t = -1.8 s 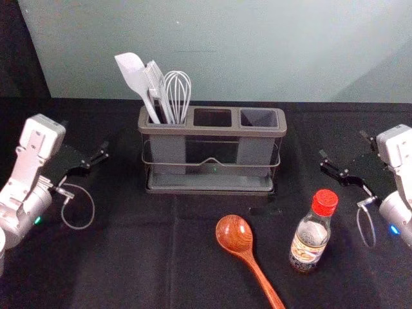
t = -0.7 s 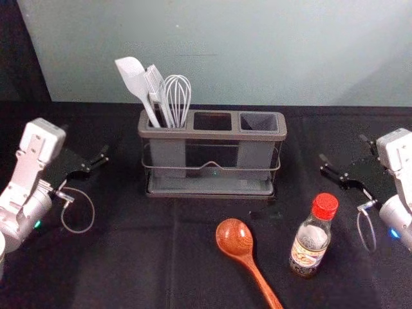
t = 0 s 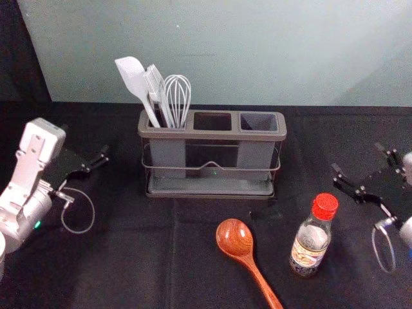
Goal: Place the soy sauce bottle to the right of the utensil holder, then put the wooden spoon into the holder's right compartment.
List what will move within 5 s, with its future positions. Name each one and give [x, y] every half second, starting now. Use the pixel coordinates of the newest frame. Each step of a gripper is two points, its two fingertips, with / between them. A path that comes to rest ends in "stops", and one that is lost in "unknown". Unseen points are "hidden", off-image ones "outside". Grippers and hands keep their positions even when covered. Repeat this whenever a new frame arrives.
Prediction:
soy sauce bottle with red cap: [312, 237] [312, 237] [312, 237] [312, 237] [311, 237] [310, 236] [311, 237] [312, 237] [312, 236] [312, 225] [310, 192]
robot's right gripper: [335, 168]/[375, 147] [343, 182]/[386, 160] [356, 208]/[401, 184] [332, 236]/[371, 206] [306, 218]/[342, 190] [288, 206]/[323, 179] [288, 207]/[323, 179] [295, 215]/[330, 187] [302, 212]/[324, 195] [309, 199]/[324, 188] [307, 166]/[322, 154]

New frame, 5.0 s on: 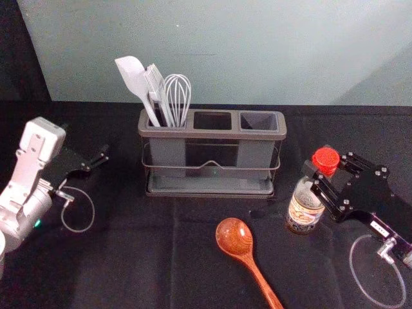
soy sauce bottle with red cap: [310, 192] [308, 192] [310, 192] [317, 187] [315, 171] [308, 159] [302, 153] [297, 150] stops
robot's right gripper: [307, 166]/[322, 154] [306, 165]/[321, 153] [301, 168]/[316, 156] [318, 158]/[331, 148] [311, 140]/[324, 133] [304, 128]/[317, 122] [297, 122]/[310, 116] [294, 120]/[307, 114] [293, 120]/[307, 114] [295, 106]/[326, 93] [293, 139]/[331, 121]

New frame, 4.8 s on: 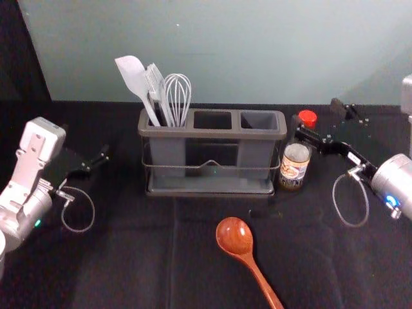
robot's right gripper: [294, 119]/[331, 102] [283, 183]/[320, 162] [261, 235]/[294, 207] [253, 241]/[285, 212] [259, 239]/[291, 212] [243, 252]/[276, 227] [222, 248]/[256, 225] [216, 246]/[250, 224] [211, 247]/[244, 224] [211, 247]/[245, 224] [215, 248]/[249, 225]

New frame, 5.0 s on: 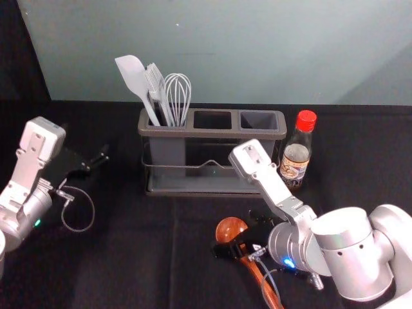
wooden spoon: [247, 256] [247, 256] [248, 255] [255, 245] [273, 222] [291, 198] [303, 180] [307, 170] [311, 160] [303, 123] [290, 78]
robot's right gripper: [215, 248]/[249, 225] [214, 250]/[247, 227] [216, 248]/[244, 229] [220, 244]/[249, 223] [243, 236]/[273, 214] [261, 194]/[295, 171] [272, 148]/[312, 125] [274, 147]/[313, 124] [275, 147]/[314, 124] [276, 94]/[319, 71] [257, 55]/[299, 28]

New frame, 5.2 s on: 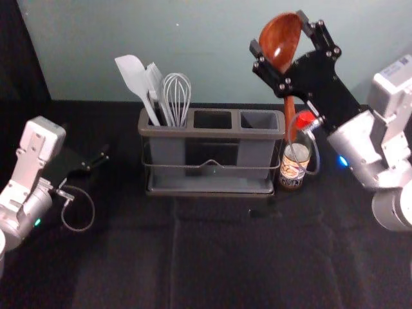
wooden spoon: [285, 63] [268, 41] [259, 49] [251, 75] [250, 89] [249, 103] [248, 115] stops
robot's right gripper: [253, 45]/[294, 18] [239, 21]/outside [230, 30]/[268, 7] [224, 57]/[260, 36] [227, 74]/[261, 53] [228, 80]/[263, 60] [228, 70]/[271, 46] [244, 77]/[291, 53] [321, 79]/[376, 63] [351, 122]/[402, 107] [348, 149]/[392, 134]

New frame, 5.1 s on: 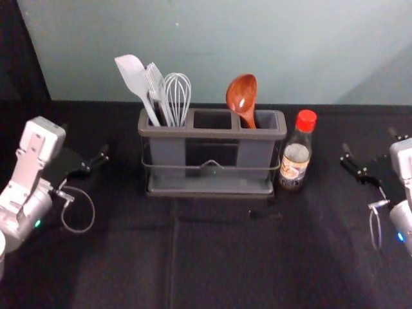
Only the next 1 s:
robot's right gripper: [345, 148]/[388, 132] [330, 132]/[368, 113] [320, 123]/[357, 103]

